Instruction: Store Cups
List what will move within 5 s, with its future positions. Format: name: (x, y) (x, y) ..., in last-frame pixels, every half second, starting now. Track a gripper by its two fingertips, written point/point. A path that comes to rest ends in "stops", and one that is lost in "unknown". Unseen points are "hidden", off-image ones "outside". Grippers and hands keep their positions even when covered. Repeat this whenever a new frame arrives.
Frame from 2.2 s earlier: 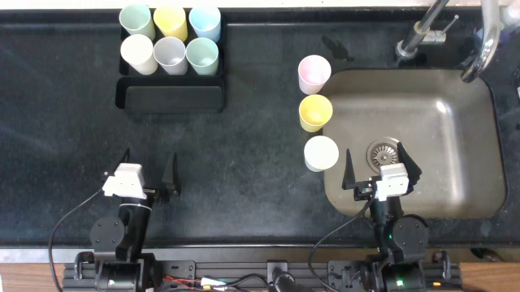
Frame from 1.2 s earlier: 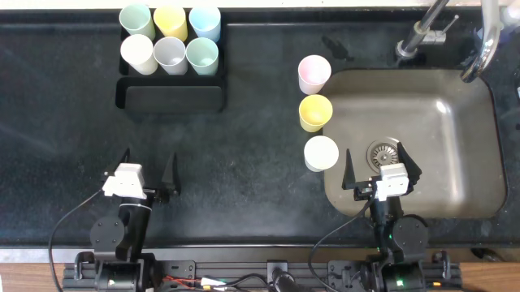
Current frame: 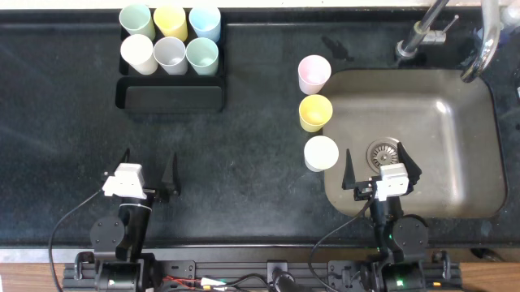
robot's left gripper: (129, 149)/(172, 153) (129, 149)/(172, 153) (128, 144)/(171, 148) (142, 116)/(184, 123) (169, 82)/(210, 88) (212, 49)/(254, 49) (260, 67)/(302, 66) (267, 67)/(307, 65) (271, 69)/(308, 66) (273, 68)/(308, 66) (278, 73)/(302, 72)

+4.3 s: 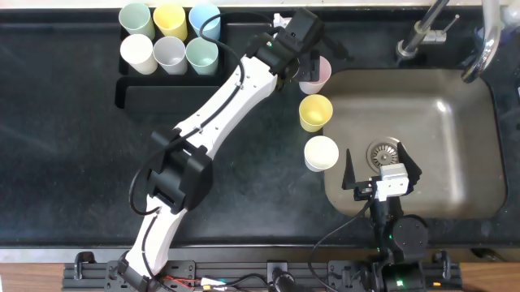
pink cup: (314, 75) (315, 75) (315, 75) (310, 71) (305, 71) (243, 74) (182, 78) (133, 81) (134, 86) (135, 90) (135, 90)
robot's left gripper: (271, 69)/(308, 66) (276, 74)/(303, 73) (284, 73)/(304, 72) (296, 71)/(297, 71) (289, 70)/(290, 70) (192, 42)/(193, 42) (121, 72)/(122, 72) (121, 89)/(122, 89) (124, 90)/(125, 90) (121, 94)/(122, 94) (122, 93)/(127, 93)

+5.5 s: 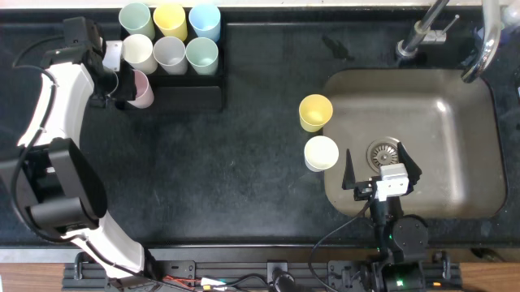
yellow cup: (315, 113) (315, 113) (315, 113) (315, 113) (315, 113) (315, 113) (314, 114) (305, 92) (202, 65) (170, 74) (167, 82)
robot's left gripper: (115, 93)/(134, 92) (87, 75)/(123, 69) (196, 74)/(234, 67) (269, 100)/(307, 98) (280, 117)/(313, 116) (292, 116)/(312, 115) (301, 117)/(302, 117) (290, 98)/(291, 98) (183, 75)/(184, 74) (168, 96)/(168, 95) (165, 101)/(165, 100)

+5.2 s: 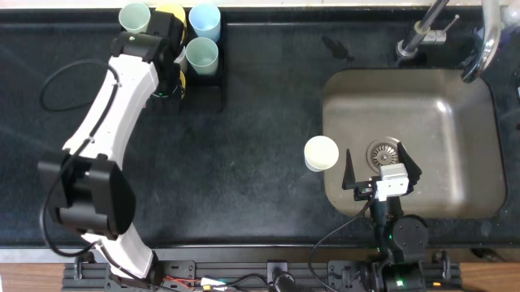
robot's left gripper: (169, 102)/(169, 101) (168, 104)/(168, 103) (170, 104)/(170, 103) (171, 106)/(171, 104) (170, 111)/(169, 97) (163, 108)/(160, 83) (100, 26)/outside (92, 54)/(141, 48) (104, 123)/(156, 128) (123, 143)/(169, 147) (130, 149)/(174, 153)

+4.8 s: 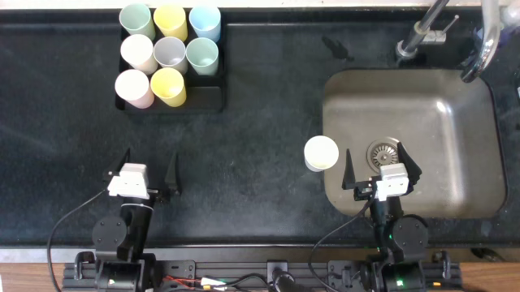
robot's right gripper: (349, 150)/(396, 143) (349, 150)/(396, 143) (349, 150)/(396, 143) (349, 150)/(396, 143) (348, 146)/(392, 141) (340, 135)/(386, 127) (335, 165)/(376, 161) (334, 146)/(375, 139) (333, 148)/(371, 139) (329, 148)/(361, 139) (334, 148)/(345, 145)

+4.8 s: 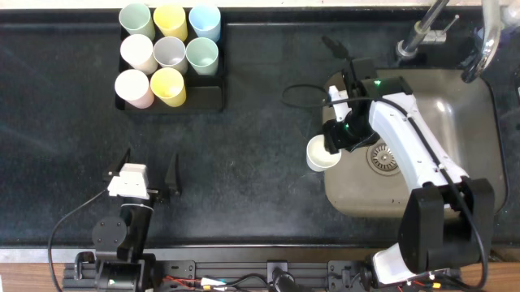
white cup: (323, 152) (323, 148) (317, 133) (279, 104) (233, 72) (215, 73) (213, 80) (210, 86) (210, 88) (211, 87) (209, 92)
robot's right gripper: (329, 149)/(350, 142) (337, 148)/(339, 147) (330, 141)/(331, 141) (314, 62)/(314, 62) (245, 64)/(246, 64) (230, 75)/(230, 74) (228, 84)/(229, 84) (224, 88)/(225, 88) (226, 90)/(226, 89) (225, 87)/(226, 87) (224, 93)/(225, 93)

